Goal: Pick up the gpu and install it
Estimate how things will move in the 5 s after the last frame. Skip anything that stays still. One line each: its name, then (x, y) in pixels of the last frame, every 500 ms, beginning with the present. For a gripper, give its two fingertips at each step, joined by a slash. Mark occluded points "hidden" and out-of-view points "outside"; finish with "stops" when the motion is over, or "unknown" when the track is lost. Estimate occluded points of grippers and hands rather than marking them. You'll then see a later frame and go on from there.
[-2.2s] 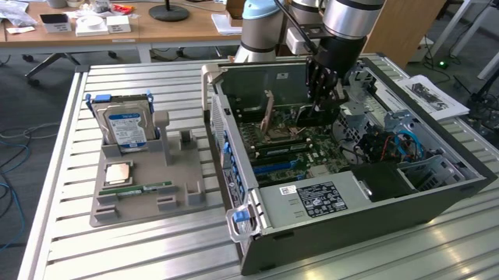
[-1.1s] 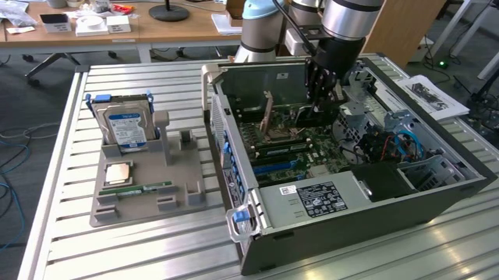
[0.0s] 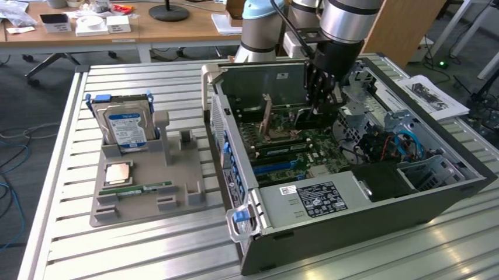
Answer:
graphics card with metal bracket: (299, 120) (300, 123) (301, 125) (301, 126) (301, 126) (301, 126) (301, 127) stops

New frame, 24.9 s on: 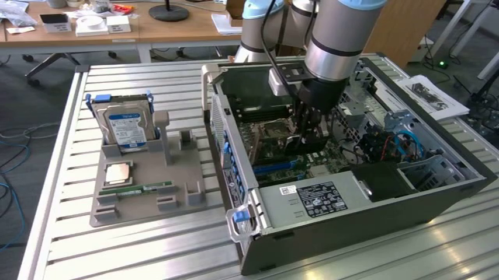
graphics card with metal bracket: (286, 149) (286, 149) (285, 149) (285, 150) (284, 151) (283, 152) (282, 153) (281, 154) stops
gripper: (298, 139)/(301, 146) (298, 140)/(300, 146) (297, 141)/(300, 147) (297, 141)/(299, 147) (296, 142)/(298, 148) (295, 143)/(298, 149) (294, 144)/(297, 150) (293, 144)/(296, 151) stops

